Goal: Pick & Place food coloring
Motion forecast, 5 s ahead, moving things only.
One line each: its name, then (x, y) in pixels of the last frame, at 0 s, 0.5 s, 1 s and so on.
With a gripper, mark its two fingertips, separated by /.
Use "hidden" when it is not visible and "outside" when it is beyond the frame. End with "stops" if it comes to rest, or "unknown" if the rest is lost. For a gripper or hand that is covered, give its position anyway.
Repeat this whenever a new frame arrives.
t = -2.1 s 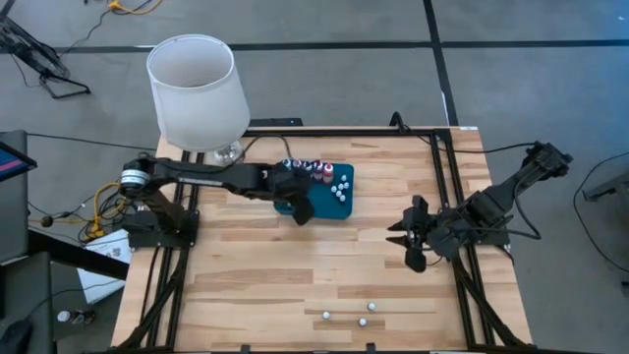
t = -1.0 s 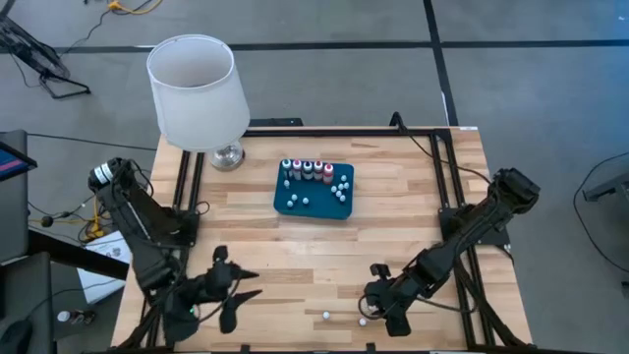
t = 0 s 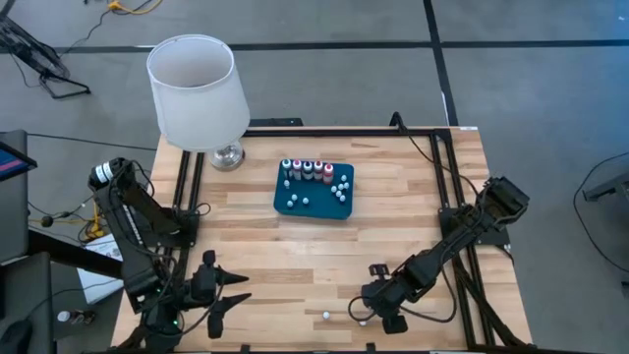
robot's left gripper: (249, 280)/(251, 294) (249, 278)/(251, 292) (249, 278)/(251, 292) (249, 278)/(251, 292) (249, 278)/(251, 292) (249, 278)/(251, 292) (250, 274)/(252, 288) (259, 259)/(264, 271) (263, 256)/(269, 268) stops
robot's right gripper: (375, 311)/(373, 303) (373, 310)/(371, 302) (372, 308)/(370, 302) (371, 307)/(370, 303) (368, 304)/(368, 301) (351, 286)/(351, 282) (332, 240)/(332, 236) (334, 193)/(335, 190) (347, 190)/(348, 188) (345, 190)/(346, 187) (343, 187)/(344, 184)

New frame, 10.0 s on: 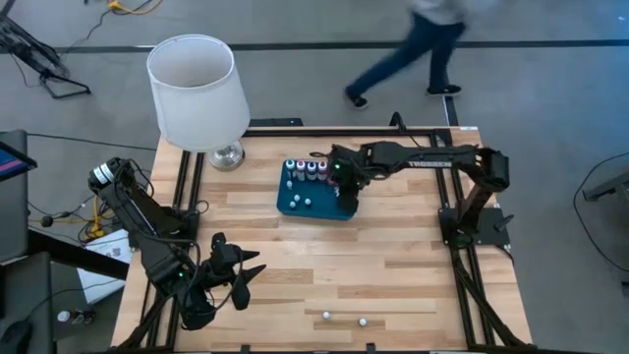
robot's right gripper: (341, 192)/(343, 187) (341, 230)/(341, 224) (349, 287)/(348, 280) (367, 330)/(365, 322) (362, 328)/(361, 318) (362, 327)/(360, 312) stops

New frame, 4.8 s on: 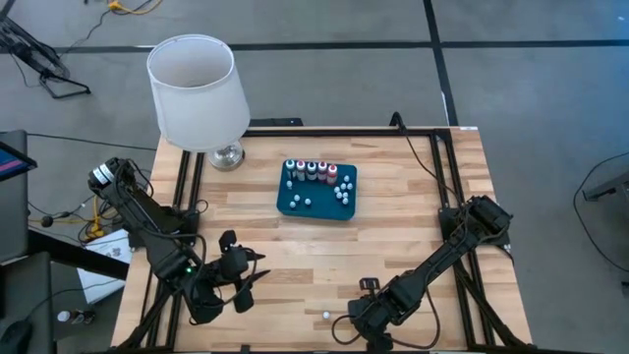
small food coloring bottle: (339, 198) (339, 198) (339, 198) (339, 198) (339, 198) (339, 198) (339, 198) (339, 198) (339, 198) (336, 198) (322, 201)
small food coloring bottle: (345, 203) (345, 203) (345, 203) (345, 203) (345, 203) (345, 203) (345, 203) (345, 203) (345, 203) (342, 203) (327, 203)
robot's left gripper: (266, 257)/(270, 270) (266, 256)/(270, 270) (266, 256)/(270, 270) (266, 256)/(270, 269) (266, 254)/(271, 267) (269, 246)/(275, 259) (271, 238)/(277, 249) stops
robot's right gripper: (365, 324)/(363, 316) (364, 323)/(363, 315) (363, 321)/(363, 318) (359, 302)/(359, 299) (349, 250)/(349, 247) (349, 199)/(349, 196) (350, 169)/(351, 166) (349, 185)/(350, 182) (351, 196)/(351, 193) stops

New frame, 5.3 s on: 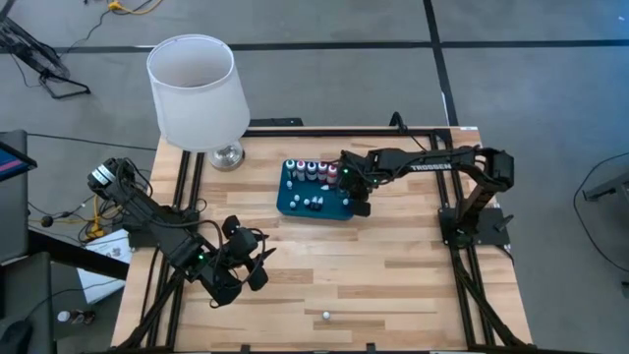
robot's left gripper: (269, 237)/(275, 248) (269, 237)/(275, 248) (269, 237)/(275, 248) (269, 237)/(275, 248) (269, 237)/(275, 248) (270, 241)/(276, 252) (295, 281)/(295, 295) (319, 300)/(319, 313) (324, 303)/(323, 316) (330, 312)/(329, 324) (327, 310)/(326, 321)
robot's right gripper: (350, 196)/(351, 193) (350, 197)/(351, 192) (350, 199)/(350, 195) (350, 200)/(350, 194) (346, 200)/(346, 190) (338, 244)/(336, 234) (349, 273)/(348, 264) (381, 280)/(381, 271) (394, 276)/(394, 268) stops

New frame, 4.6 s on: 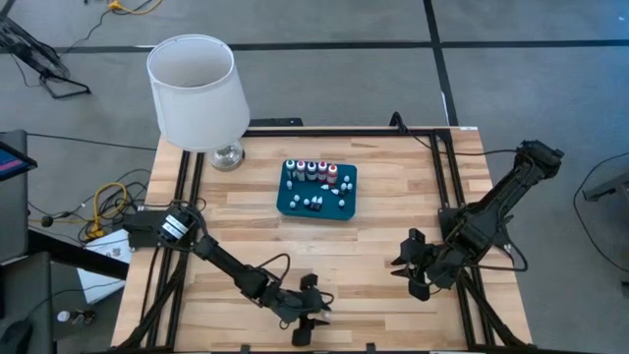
small food coloring bottle: (326, 316) (326, 315) (327, 310) (337, 294) (335, 256) (311, 216) (292, 198) stops
robot's left gripper: (330, 312)/(329, 325) (327, 311)/(327, 320) (327, 313)/(327, 318) (337, 301)/(337, 305) (341, 258)/(343, 262) (317, 215)/(319, 219) (292, 195)/(295, 198) (287, 192)/(289, 195) (288, 191)/(290, 194) (288, 189)/(290, 193) (292, 192)/(294, 196)
robot's right gripper: (392, 273)/(392, 265) (392, 273)/(392, 265) (390, 272)/(390, 264) (389, 270)/(390, 263) (387, 266)/(387, 258) (380, 256)/(381, 248) (375, 245)/(377, 238) (370, 238)/(372, 231) stops

